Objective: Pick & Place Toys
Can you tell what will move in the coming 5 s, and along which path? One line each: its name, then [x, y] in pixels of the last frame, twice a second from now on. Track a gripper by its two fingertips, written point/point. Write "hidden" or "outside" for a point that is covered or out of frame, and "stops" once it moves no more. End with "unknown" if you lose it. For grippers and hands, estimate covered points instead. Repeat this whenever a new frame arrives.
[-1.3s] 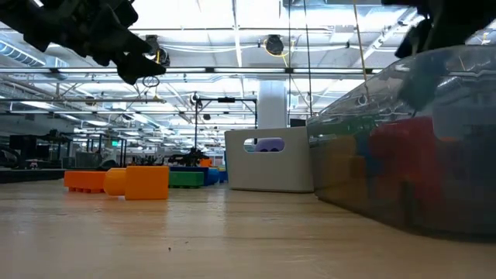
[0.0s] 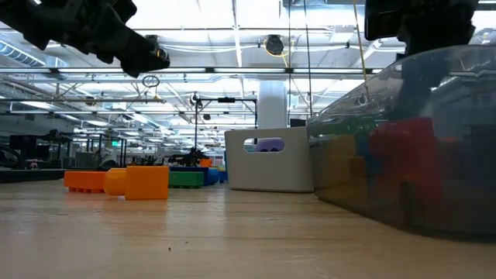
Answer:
long dark orange block: [91, 181] [91, 181] [91, 181] [91, 181] [91, 181] [91, 181] [91, 181] [95, 179] [119, 171] [159, 180] [160, 180]
robot's left gripper: [170, 65]/[155, 47] [172, 62]/[158, 45] [172, 62]/[158, 45] [172, 62]/[158, 45] [151, 101]/[130, 83] [112, 156]/[68, 151] [112, 179]/[67, 183] [104, 186]/[72, 190] [122, 163]/[101, 164] [171, 107]/[163, 106] [166, 120]/[157, 117]
robot's right gripper: [404, 89]/[403, 97] [392, 86]/[390, 100] [383, 75]/[376, 91] outside [273, 30]/[272, 38] [260, 57]/[260, 62] [261, 49]/[259, 56] [261, 49]/[259, 56] [257, 42]/[255, 48] [215, 61]/[216, 63] [211, 61]/[214, 65]

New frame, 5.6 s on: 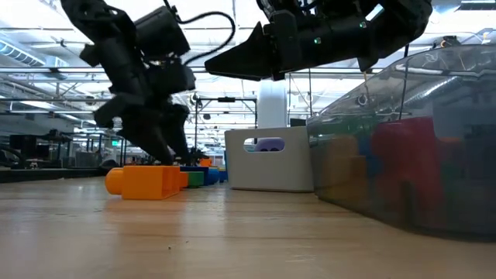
green block: [184, 180] [184, 180] [185, 180] [200, 151] [208, 127] [213, 104] [216, 96] [217, 96] [244, 83] [322, 50] [374, 47]
robot's left gripper: [188, 160]/[171, 165] [183, 182]/[168, 188] [179, 184]/[171, 187] [195, 159]/[187, 161] [212, 128]/[206, 128] [222, 105]/[217, 104] [222, 104]/[216, 103] [222, 105]/[217, 105] [220, 69]/[213, 67] [204, 33]/[198, 24] [205, 54]/[198, 46]
robot's right gripper: [212, 64]/[214, 69] [212, 65]/[215, 70] [212, 65]/[215, 70] [215, 76]/[217, 78] [216, 83]/[220, 85] [220, 95]/[227, 94] [218, 89]/[226, 90] [221, 91]/[225, 91] [242, 78]/[244, 79] [328, 15]/[321, 27] [398, 25]/[380, 46]

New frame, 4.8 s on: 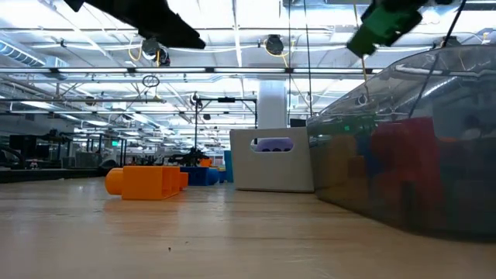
green block: [374, 31] [374, 71] [375, 111] [376, 149] [379, 180] [380, 192] stops
long dark blue block: [191, 176] [191, 176] [191, 176] [191, 176] [191, 176] [191, 176] [191, 176] [191, 176] [192, 176] [204, 164] [221, 144]
small blue block: [211, 176] [211, 176] [211, 176] [211, 176] [211, 176] [211, 176] [211, 176] [214, 176] [219, 176] stops
red block: [406, 167] [414, 167] [421, 167] [431, 170] [451, 186] [459, 192] stops
robot's left gripper: [206, 48]/[200, 39] [204, 55]/[198, 46] [201, 61]/[194, 52] [199, 63]/[192, 55] [185, 81]/[171, 66] [187, 141]/[181, 146] [185, 152]/[181, 154] [188, 173]/[185, 175] [193, 179]/[194, 180] [211, 167]/[215, 166] [231, 147]/[236, 143]
robot's right gripper: [382, 4]/[366, 24] [376, 51]/[361, 67] [371, 90]/[356, 103] [371, 85]/[351, 103] [354, 32]/[331, 57] [324, 16]/[306, 35] [301, 47]/[291, 55] [300, 82]/[292, 83] [302, 92]/[294, 91] stops

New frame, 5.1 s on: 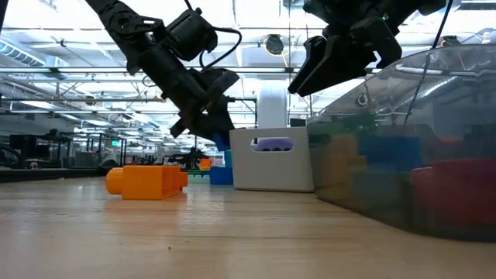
long dark blue block: [224, 139] [236, 129] [241, 124] [241, 123] [245, 116] [252, 104] [255, 99] [255, 91] [254, 70] [253, 49] [270, 35]
robot's left gripper: [232, 144]/[238, 140] [241, 132]/[247, 128] [242, 130]/[248, 125] [243, 129]/[249, 123] [243, 129]/[249, 123] [258, 104]/[263, 97] [258, 104]/[263, 97] [261, 98]/[266, 92] [270, 72]/[274, 65] [252, 73]/[255, 65] [276, 31]/[277, 15]
robot's right gripper: [301, 91]/[293, 89] [301, 91]/[293, 89] [301, 91]/[293, 89] [301, 91]/[293, 89] [301, 91]/[293, 89] [301, 91]/[293, 89] [301, 91]/[293, 89] [301, 91]/[293, 89] [300, 90]/[292, 89] [300, 90]/[292, 88] [283, 70]/[278, 71]

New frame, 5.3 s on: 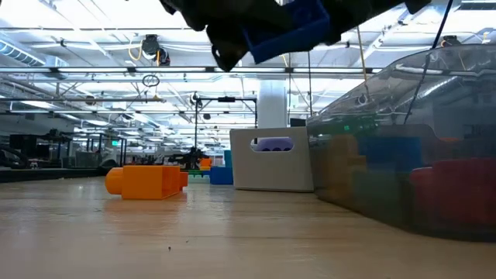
long dark blue block: [287, 29] [280, 23] [288, 31] [304, 27] [312, 21] [312, 19] [310, 26] [311, 28] [316, 31] [358, 49] [432, 91]
robot's left gripper: [287, 41]/[285, 24] [282, 32]/[276, 17] [286, 45]/[280, 34] [307, 32]/[304, 23] [313, 28]/[314, 19] [313, 29]/[316, 21] [310, 35]/[313, 29] [310, 35]/[313, 29] [303, 27]/[308, 14] [239, 7]/outside [222, 41]/[220, 30]
robot's right gripper: [270, 45]/[266, 50] [265, 7]/[258, 20] outside/[267, 2] outside outside outside outside/[301, 10] [310, 14]/[307, 23] [312, 21]/[310, 25] [347, 24]/[341, 32] [418, 77]/[407, 88]

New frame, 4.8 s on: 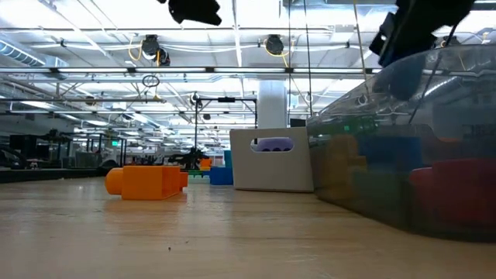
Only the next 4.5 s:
long dark blue block: [406, 70] [460, 116] [469, 132] hidden hidden hidden hidden hidden hidden hidden
robot's left gripper: [221, 24]/[219, 12] [222, 58]/[220, 49] [210, 66]/[205, 57] [164, 86]/[155, 74] [177, 131]/[177, 133] [200, 148]/[201, 149] [215, 164]/[217, 168] [215, 163]/[216, 167] [216, 151]/[215, 155] [211, 153]/[210, 157]
robot's right gripper: [390, 44]/[382, 56] [446, 124]/[430, 133] [462, 80]/[438, 108] outside/[342, 41] [280, 14]/[270, 36] [275, 46]/[270, 58] [270, 73]/[269, 81] [269, 82]/[267, 86] [271, 90]/[269, 92] [271, 89]/[268, 94]

